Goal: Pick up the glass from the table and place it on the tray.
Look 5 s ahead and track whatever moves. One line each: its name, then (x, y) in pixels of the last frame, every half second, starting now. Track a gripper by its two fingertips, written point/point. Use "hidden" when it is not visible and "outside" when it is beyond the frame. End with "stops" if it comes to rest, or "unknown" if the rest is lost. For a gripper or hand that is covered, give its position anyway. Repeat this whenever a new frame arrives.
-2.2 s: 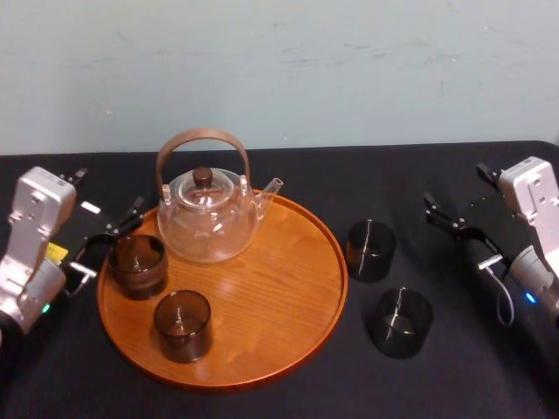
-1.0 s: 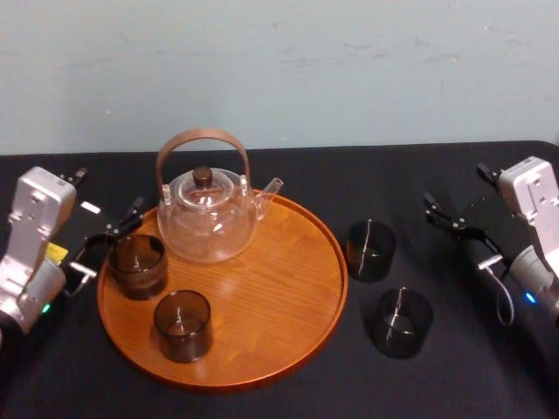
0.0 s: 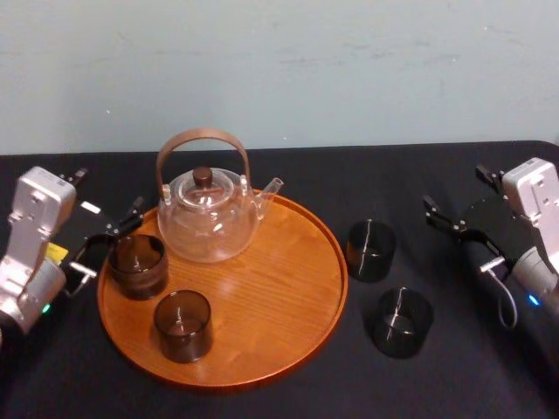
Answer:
robot's right gripper: (429, 195)/(479, 169) (436, 206)/(484, 177) (451, 235)/(497, 203) (453, 275)/(495, 240) (446, 304)/(484, 266) (434, 325)/(469, 284) (417, 336)/(450, 294) (407, 332)/(439, 291) (396, 333)/(427, 293) (390, 330)/(420, 291) (381, 331)/(411, 292)

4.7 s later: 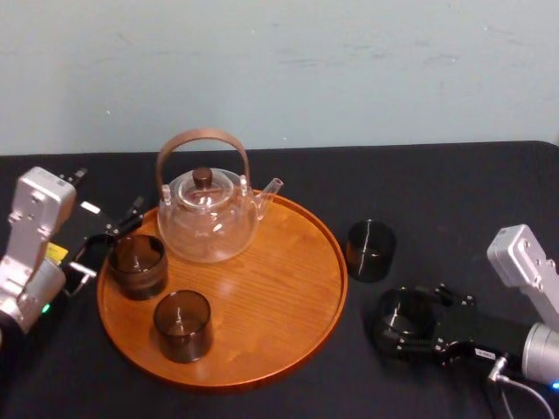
smoky glass cup: (402, 323) (400, 325) (400, 324) (400, 324) (375, 301) (350, 278) (326, 269) (306, 279) (289, 290) (288, 297) (287, 302)
robot's right gripper: (386, 330)/(416, 292) (380, 330)/(411, 291) (382, 328)/(409, 293) (382, 327)/(409, 292) (380, 293)/(407, 257) (337, 269)/(363, 231) (302, 275)/(325, 234) (280, 287)/(302, 246) (271, 299)/(294, 258) (270, 304)/(292, 264) (271, 310)/(293, 270)

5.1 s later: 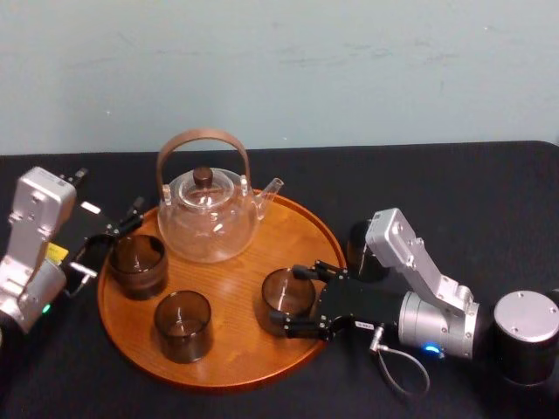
robot's right gripper: (271, 310)/(293, 271) (271, 314)/(294, 272) (270, 314)/(295, 270) (281, 310)/(305, 266) (319, 308)/(343, 263) (370, 309)/(396, 265) (397, 288)/(429, 251) (407, 272)/(442, 244) (391, 268)/(425, 239) (377, 262)/(410, 234) (364, 257)/(396, 229)

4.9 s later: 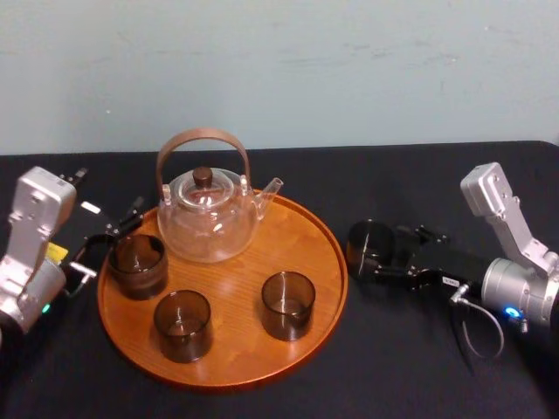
smoky glass cup: (370, 251) (370, 251) (370, 251) (370, 251) (371, 250) (377, 239) (375, 217) (350, 208) (322, 214) (306, 226) (297, 234)
robot's right gripper: (366, 259)/(398, 230) (357, 254)/(389, 226) (351, 253)/(383, 226) (350, 254)/(381, 226) (352, 252)/(380, 227) (357, 243)/(385, 218) (357, 217)/(386, 190) (327, 211)/(355, 182) (299, 219)/(324, 189) (283, 235)/(307, 204) (277, 239)/(300, 208)

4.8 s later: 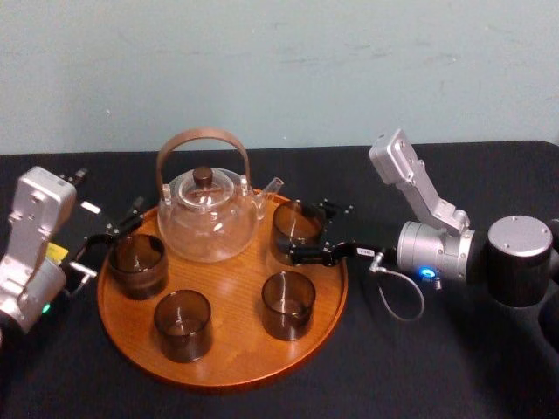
smoky glass cup: (297, 233) (296, 236) (295, 238) (294, 241) (293, 245) stops
robot's right gripper: (278, 239)/(301, 208) (275, 238)/(299, 208) (274, 243)/(298, 212) (276, 246)/(299, 215) (277, 246)/(300, 216) (276, 248)/(302, 214) (276, 248)/(302, 214) (305, 226)/(332, 191) (362, 198)/(396, 166) (401, 197)/(443, 169) (409, 206)/(454, 182)

